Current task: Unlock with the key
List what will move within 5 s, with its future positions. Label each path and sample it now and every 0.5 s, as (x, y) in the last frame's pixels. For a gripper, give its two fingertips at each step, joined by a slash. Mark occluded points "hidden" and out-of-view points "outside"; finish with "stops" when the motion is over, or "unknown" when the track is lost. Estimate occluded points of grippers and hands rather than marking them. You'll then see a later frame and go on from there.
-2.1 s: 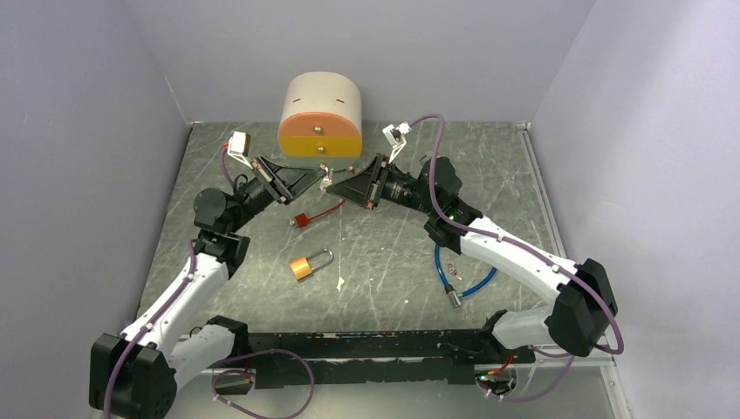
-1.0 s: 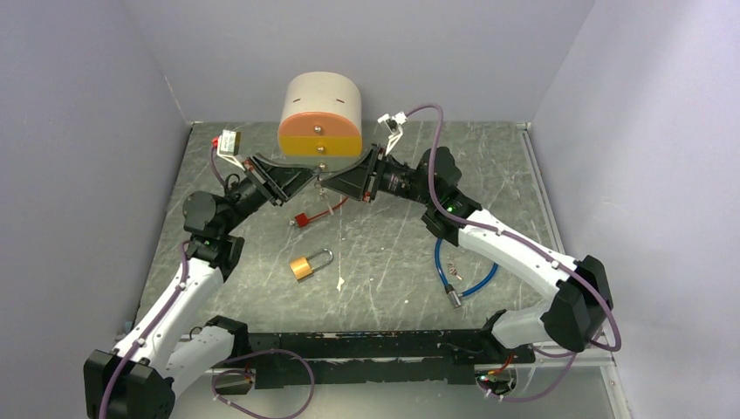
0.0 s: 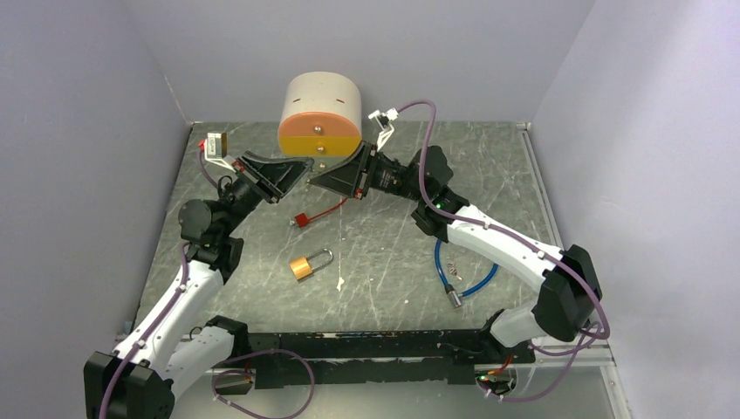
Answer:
silver padlock keys: (310, 179) (309, 181) (308, 183) (320, 193) (341, 214) (373, 219) (377, 221) (380, 223) stops
robot's left gripper: (311, 158)/(311, 158) (310, 157)/(310, 157) (310, 157)/(310, 158) (308, 163)/(312, 166) (294, 175)/(314, 169) (293, 240)/(321, 230) (293, 262)/(322, 259) (304, 274)/(335, 273) (305, 282)/(336, 280) (305, 284)/(335, 277) (310, 280)/(329, 273)
robot's right gripper: (312, 179)/(312, 177) (311, 175)/(312, 174) (312, 175)/(312, 175) (324, 184)/(324, 184) (346, 206)/(346, 206) (376, 221)/(376, 221) (380, 223)/(380, 222) (380, 222)/(380, 222) (386, 228)/(386, 228) stops

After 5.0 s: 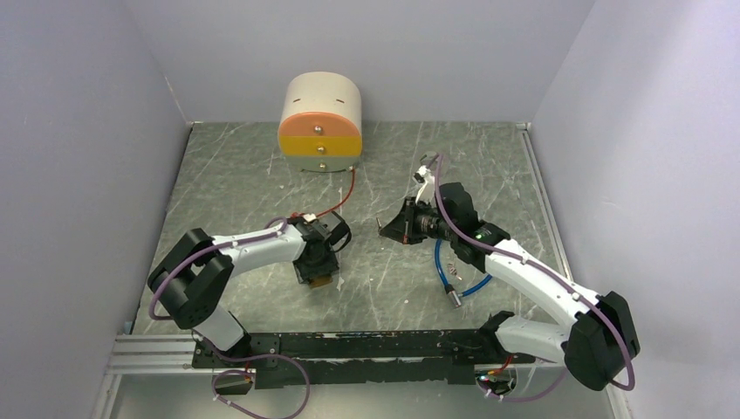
brass padlock: (318, 271) (328, 237) (338, 211) (345, 203) (348, 200) (349, 199) (350, 198) (346, 202) (343, 208) (342, 211) (343, 205)
silver padlock keys: (378, 228) (371, 225) (367, 223) (366, 224) (368, 228) (368, 226) (370, 224) (368, 223) (363, 224) (359, 224) (358, 218)
robot's left gripper: (310, 280)/(329, 273) (332, 239)/(348, 228) (347, 214)/(359, 200) (351, 212)/(363, 197) (355, 210)/(366, 195) (356, 208)/(367, 194) (356, 208)/(367, 194) (352, 212)/(363, 198) (349, 217)/(358, 200) stops
robot's right gripper: (382, 231)/(382, 231) (375, 228)/(375, 228) (365, 213)/(365, 213) (368, 224)/(368, 224) (369, 226)/(369, 226) (370, 223)/(370, 223) (371, 221)/(371, 221) (370, 221)/(370, 221) (365, 222)/(365, 222) (362, 217)/(362, 217) (359, 218)/(359, 218)

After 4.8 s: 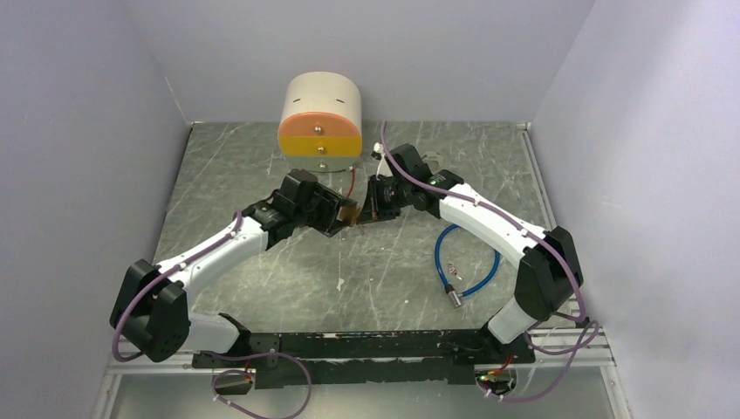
brass padlock: (341, 212) (347, 188) (354, 170) (370, 176) (380, 183) (363, 189) hidden (267, 265) (279, 266) stops
silver padlock keys: (356, 223) (361, 206) (365, 193) (366, 206) (374, 214) (361, 218) (279, 247) (275, 277) (285, 279) stops
robot's left gripper: (348, 221)/(355, 202) (354, 198)/(358, 182) (355, 186)/(362, 176) (364, 186)/(375, 189) (376, 196)/(381, 201) (364, 197)/(374, 197) (262, 232)/(281, 220) (254, 273)/(271, 260) (277, 273)/(293, 263) (275, 267)/(302, 250) (272, 246)/(298, 228)
robot's right gripper: (360, 220)/(360, 220) (361, 201)/(362, 201) (369, 181)/(376, 190) (383, 160)/(396, 160) (383, 168)/(388, 170) (384, 175)/(401, 179) (403, 197)/(425, 202) (405, 199)/(427, 204) (414, 216)/(434, 222) (433, 250)/(450, 254) (431, 255)/(432, 255)

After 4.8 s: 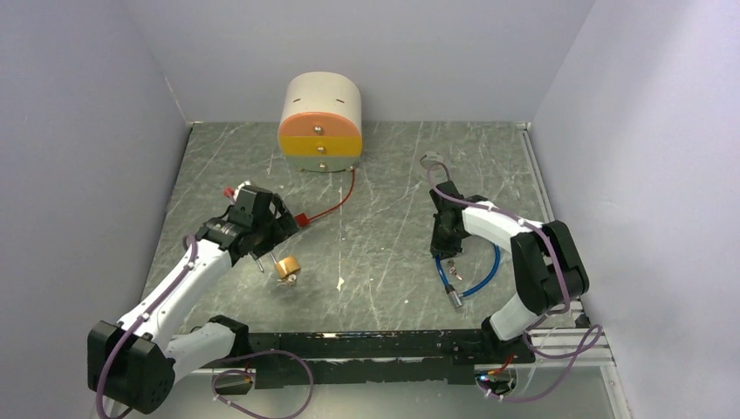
blue cable lock: (466, 263) (433, 256) (399, 249) (385, 247) stops
small cable lock keys: (453, 272) (431, 262) (408, 252) (398, 248) (396, 247) (391, 242) (381, 235) (373, 228) (370, 220) (366, 221) (360, 226)
robot's left gripper: (272, 246)/(298, 228) (275, 246)/(301, 230) (277, 245)/(304, 232) (284, 237)/(309, 224) (286, 236)/(311, 224) (319, 229)/(336, 221) (348, 233)/(357, 229) (367, 233)/(373, 231) (371, 232)/(371, 232) (367, 228)/(367, 228) (358, 236)/(358, 236)
robot's right gripper: (435, 256)/(440, 257) (386, 248)/(386, 248) (350, 237)/(370, 238) (388, 236)/(404, 240) (393, 243)/(402, 245) (392, 240)/(393, 240) (385, 231)/(385, 231) (375, 217)/(376, 217) (374, 215)/(374, 215) (372, 207)/(384, 213) (353, 215)/(357, 213)

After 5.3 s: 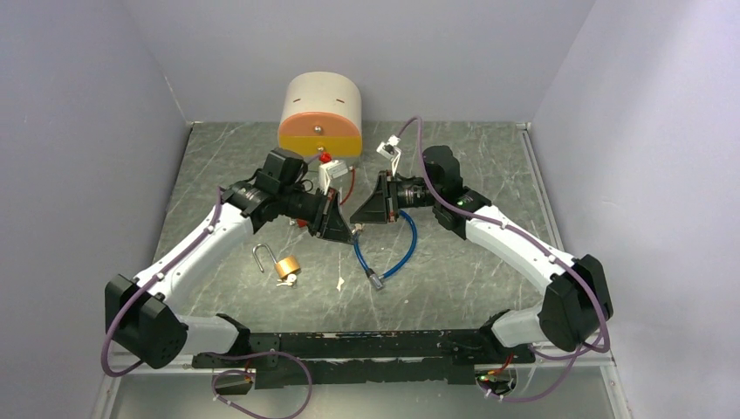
small cable lock keys: (356, 230) (354, 239) (355, 229) (360, 218) (358, 220) (355, 230) (358, 232) (367, 232) (395, 247) (421, 262) (418, 263)
robot's left gripper: (354, 240)/(354, 240) (352, 246)/(352, 246) (354, 234)/(357, 238) (359, 217)/(359, 217) (353, 223)/(353, 223) (349, 237)/(349, 237) (349, 237)/(349, 237) (335, 213)/(353, 224) (330, 243)/(356, 238) (352, 264)/(375, 260) (362, 276)/(373, 275)
robot's right gripper: (350, 219)/(352, 217) (352, 231)/(352, 231) (355, 218)/(355, 218) (359, 202)/(359, 202) (363, 207)/(365, 200) (356, 215)/(357, 207) (353, 227)/(353, 227) (378, 209)/(378, 209) (422, 236)/(422, 236) (425, 253)/(425, 254) (425, 258)/(425, 259)

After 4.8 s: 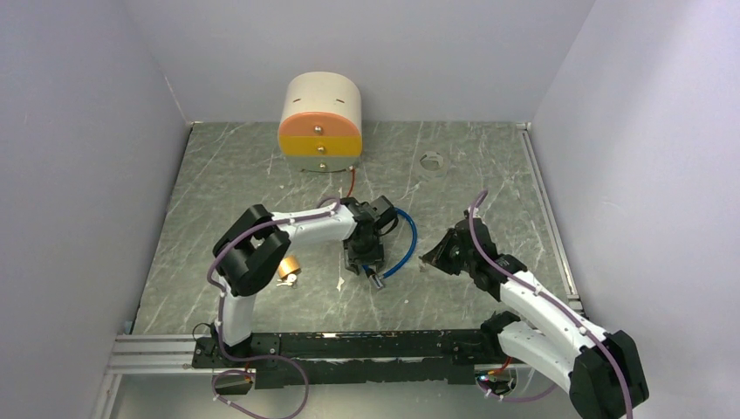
blue cable lock: (385, 247) (396, 249) (395, 235) (386, 224) (395, 218) (397, 219) (398, 217) stops
small cable lock keys: (422, 264) (413, 262) (408, 262) (405, 260) (405, 259) (408, 259) (410, 259) (412, 257) stops
robot's left gripper: (358, 272)/(376, 270) (369, 274)/(371, 274) (372, 251)/(375, 250) (371, 247)/(373, 244) (387, 242)/(388, 239) (389, 244)/(391, 241) (391, 242)/(392, 239) (393, 240)/(394, 237) (395, 240)/(396, 237) stops
robot's right gripper: (425, 257)/(426, 257) (417, 259)/(417, 259) (410, 252)/(410, 252) (408, 254)/(408, 254) (407, 252)/(407, 252) (412, 252)/(412, 252) (412, 251)/(412, 252) (414, 250)/(414, 250) (415, 248)/(415, 248) stops

